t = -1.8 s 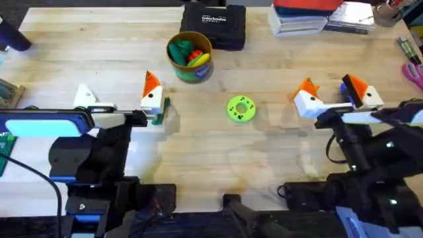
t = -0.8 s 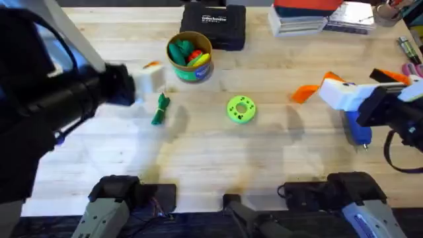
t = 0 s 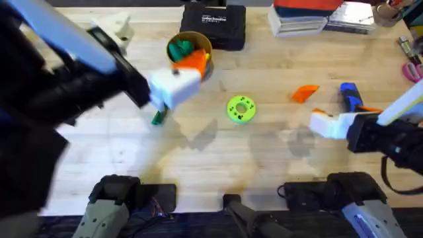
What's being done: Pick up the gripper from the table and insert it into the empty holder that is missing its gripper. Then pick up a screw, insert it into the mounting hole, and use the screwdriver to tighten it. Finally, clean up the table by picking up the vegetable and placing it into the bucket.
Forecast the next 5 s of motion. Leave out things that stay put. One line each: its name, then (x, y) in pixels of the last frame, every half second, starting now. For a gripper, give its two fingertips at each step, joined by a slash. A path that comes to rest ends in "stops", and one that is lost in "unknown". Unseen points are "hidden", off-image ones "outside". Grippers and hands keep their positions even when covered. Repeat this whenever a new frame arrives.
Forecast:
left gripper: (129, 13)/(204, 50) (147, 46)/(210, 85) (164, 79)/(217, 121) (168, 85)/(219, 128) (177, 93)/(222, 140) (184, 99)/(225, 149) stops
right gripper: (315, 109)/(356, 106) (314, 115)/(354, 112) (313, 120)/(353, 118) (313, 122)/(353, 120) (313, 122)/(353, 120) (314, 107)/(355, 105) (309, 91)/(347, 85) (300, 93)/(332, 80) (295, 97)/(321, 81) (296, 96)/(315, 84) (295, 98)/(301, 93)

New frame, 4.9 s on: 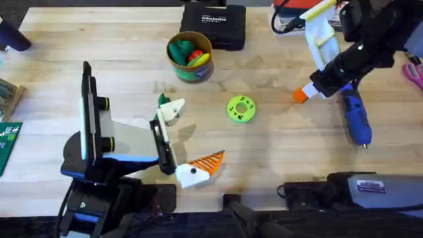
orange gripper finger: (305, 93) (281, 98) (257, 103) (233, 108) (209, 109) (199, 108) (196, 110) (193, 112) (187, 109) (182, 106) (180, 105)
left gripper: (184, 99)/(225, 150) (184, 99)/(225, 150) (184, 99)/(225, 150) (184, 99)/(225, 150) (184, 99)/(225, 150) (182, 98)/(224, 147) (182, 98)/(224, 145) (182, 98)/(224, 145) (179, 96)/(222, 140) (176, 94)/(221, 136) (176, 94)/(221, 136)
right gripper: (299, 98)/(306, 92) (277, 100)/(282, 100) (254, 103)/(258, 108) (231, 106)/(235, 116) (213, 106)/(217, 115) (205, 106)/(209, 115) (201, 107)/(205, 116) (198, 109)/(201, 118) (191, 105)/(194, 114) (184, 101)/(187, 110) (183, 100)/(186, 109)

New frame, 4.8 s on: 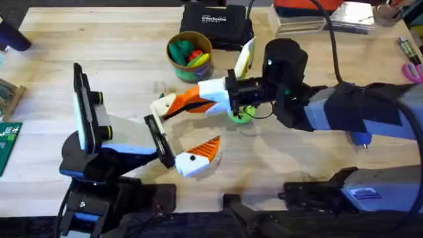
orange gripper finger: (180, 105) (180, 105) (181, 105) (187, 112) stops
left gripper: (176, 94)/(221, 136) (176, 94)/(221, 136) (202, 99)/(221, 136) (208, 110)/(225, 149) stops
right gripper: (183, 100)/(186, 109) (182, 100)/(186, 109) (182, 98)/(188, 110) (183, 89)/(202, 106) (194, 68)/(208, 89) (224, 78)/(235, 87) (223, 106)/(239, 98) (224, 121)/(243, 105) (229, 122)/(245, 109) (233, 120)/(244, 112) (237, 117)/(242, 113)

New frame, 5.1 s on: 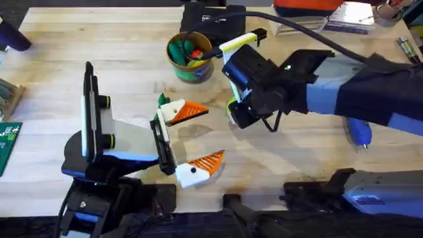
right gripper: (238, 116)/(241, 114) (241, 105)/(244, 103) (231, 82)/(234, 80) (203, 91)/(206, 89) (184, 101)/(187, 99) (180, 108)/(182, 106) (179, 109)/(182, 107) (177, 110)/(180, 108) (176, 111)/(179, 109) stops

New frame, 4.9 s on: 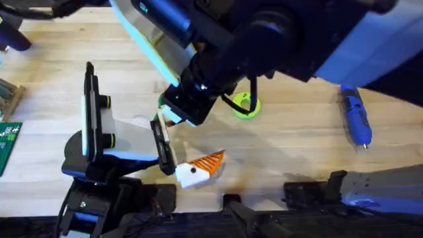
orange gripper finger: (188, 112) hidden hidden hidden hidden (188, 114) (194, 127) (195, 130) stops
small black screw: hidden hidden hidden hidden hidden (175, 111) (179, 126) (180, 130) stops
left gripper: (209, 110)/(225, 149) (209, 110)/(225, 149) (209, 110)/(225, 149) (209, 111)/(225, 148) (209, 112)/(224, 148) (209, 112)/(224, 148) (215, 126)/(218, 134) (216, 129)/(217, 130) stops
right gripper: (174, 112)/(177, 110) (174, 113)/(176, 111) (174, 112)/(176, 110) (170, 126)/(184, 104) (206, 135)/(222, 109) (242, 145)/(259, 114) (254, 161)/(265, 122) (260, 120)/(283, 107) (339, 78)/(375, 81) (345, 99)/(383, 100) (336, 104)/(365, 107)

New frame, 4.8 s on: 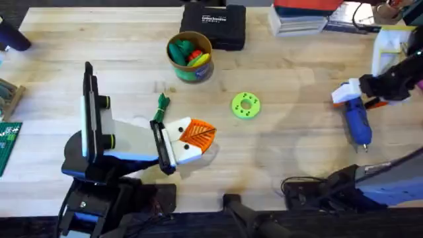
blue electric screwdriver: (356, 115) (357, 115) (356, 114) (367, 93) (336, 73) (270, 61) (205, 50) (173, 54) (188, 51) (192, 51) (178, 62)
right gripper: (334, 104)/(366, 108) (338, 102)/(365, 106) (341, 101)/(363, 104) (355, 79)/(374, 82) (323, 60)/(339, 58) (255, 51)/(269, 42) (187, 43)/(198, 26) (154, 53)/(164, 33) (169, 51)/(182, 27) (173, 52)/(188, 27) (159, 67)/(172, 42)

